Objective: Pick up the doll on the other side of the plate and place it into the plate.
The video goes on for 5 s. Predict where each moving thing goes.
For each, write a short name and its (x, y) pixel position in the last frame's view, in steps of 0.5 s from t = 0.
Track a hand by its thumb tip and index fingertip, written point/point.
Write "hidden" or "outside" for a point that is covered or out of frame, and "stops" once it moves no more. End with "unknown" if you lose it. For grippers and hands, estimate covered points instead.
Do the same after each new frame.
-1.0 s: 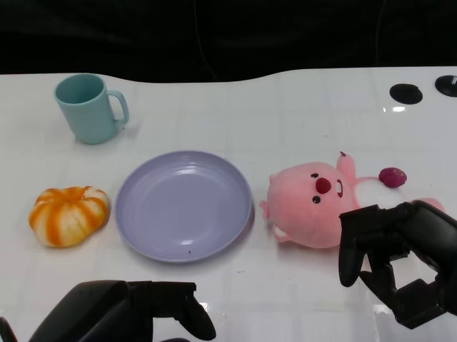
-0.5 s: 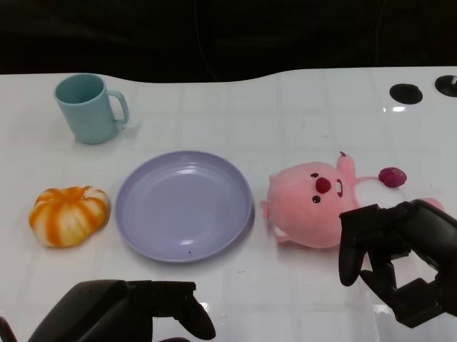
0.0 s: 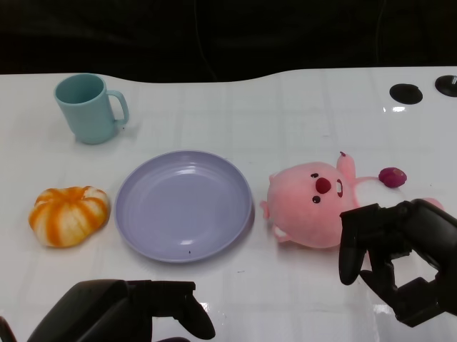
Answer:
pink plush doll: (341, 205) (341, 205) (341, 205) (341, 205) (341, 205) (341, 204) (340, 199) (337, 191) (331, 185) (328, 180) (326, 175)
hand on the left: (188, 341)/(211, 336) (187, 341)/(211, 336) (187, 341)/(211, 335) (189, 340)/(213, 333) (197, 337)/(219, 329) (197, 338)/(219, 330) (197, 340)/(220, 333) (190, 341)/(214, 336) (183, 341)/(207, 335) stops
hand on the right: (361, 272)/(347, 283) (349, 254)/(326, 220) (353, 249)/(334, 182) (366, 252)/(357, 166) (365, 247)/(357, 173) (358, 232)/(354, 173) (350, 216)/(347, 172) (341, 199)/(341, 167) (329, 204)/(334, 162) (325, 200)/(332, 157) (326, 191)/(332, 152)

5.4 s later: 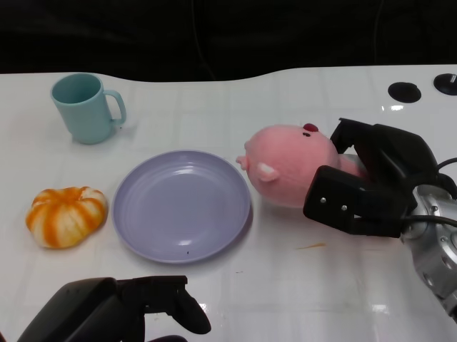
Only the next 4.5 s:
pink plush doll: (325, 171) (266, 143) (196, 153) (185, 173) (189, 193) (191, 205) stops
hand on the left: (184, 341)/(208, 331) (188, 340)/(211, 331) (192, 341)/(215, 335) (194, 341)/(217, 335) (194, 341)/(219, 335) (195, 341)/(220, 335) (196, 341)/(220, 335) (196, 341)/(220, 336) (194, 341)/(218, 338) (192, 341)/(216, 339)
hand on the right: (327, 184)/(333, 148) (272, 160)/(273, 113) (205, 164)/(205, 123) (196, 174)/(189, 127) (202, 183)/(185, 126) (231, 197)/(205, 138) (295, 228)/(269, 202) (350, 254)/(327, 259) (371, 269)/(356, 278) (368, 273)/(354, 284)

